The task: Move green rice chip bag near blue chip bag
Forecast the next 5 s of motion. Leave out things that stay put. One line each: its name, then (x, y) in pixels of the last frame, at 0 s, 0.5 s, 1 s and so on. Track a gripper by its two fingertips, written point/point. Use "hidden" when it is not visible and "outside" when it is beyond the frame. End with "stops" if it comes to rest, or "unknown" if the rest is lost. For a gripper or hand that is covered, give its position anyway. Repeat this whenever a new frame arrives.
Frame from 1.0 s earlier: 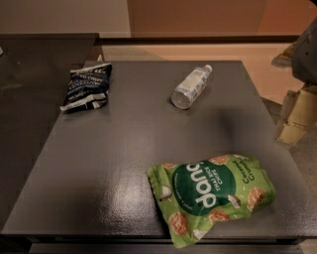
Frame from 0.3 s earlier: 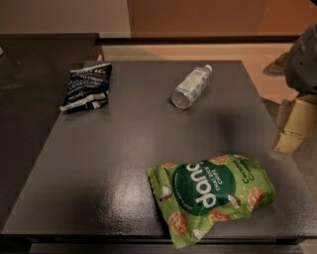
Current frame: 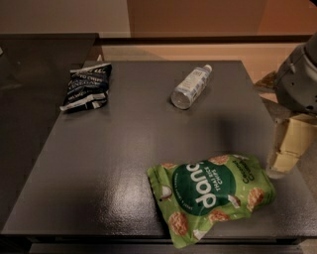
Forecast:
green rice chip bag: (209, 195) (209, 195) (209, 195) (209, 197) (208, 200) (204, 196) (188, 185) (162, 159) (136, 134) (119, 122) (107, 118)
robot gripper: (254, 86)/(274, 176) (235, 112)/(267, 207) (217, 136)/(259, 234) (212, 149)/(249, 239) (210, 162)/(229, 221) (207, 161)/(221, 211) (195, 151)/(205, 195) (169, 129)/(177, 171) (145, 108)/(148, 145) (129, 99)/(131, 133) (117, 94)/(119, 126)

